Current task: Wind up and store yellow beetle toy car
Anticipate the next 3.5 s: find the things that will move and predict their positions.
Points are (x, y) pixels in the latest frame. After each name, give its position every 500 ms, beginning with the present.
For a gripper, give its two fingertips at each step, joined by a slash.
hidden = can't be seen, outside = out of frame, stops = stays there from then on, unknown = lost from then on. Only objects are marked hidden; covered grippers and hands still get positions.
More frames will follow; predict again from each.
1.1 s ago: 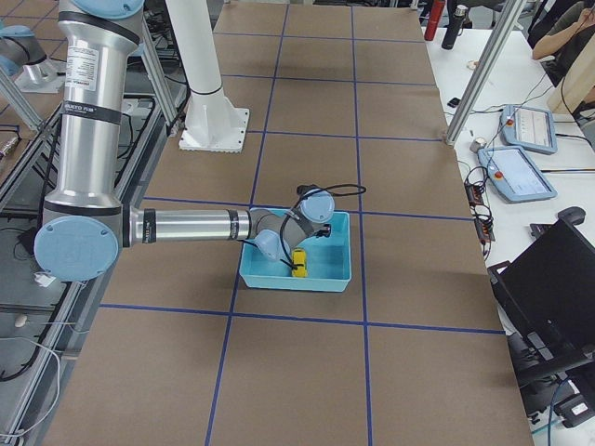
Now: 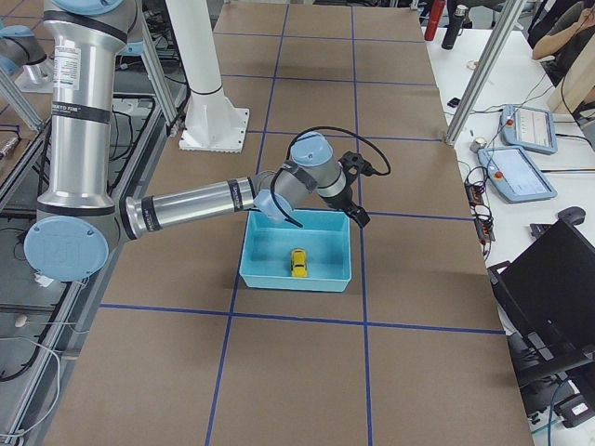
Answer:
robot's right gripper: (344, 216)/(365, 234) (346, 245)/(356, 272) (328, 247)/(326, 279) (322, 259)/(317, 291) stops

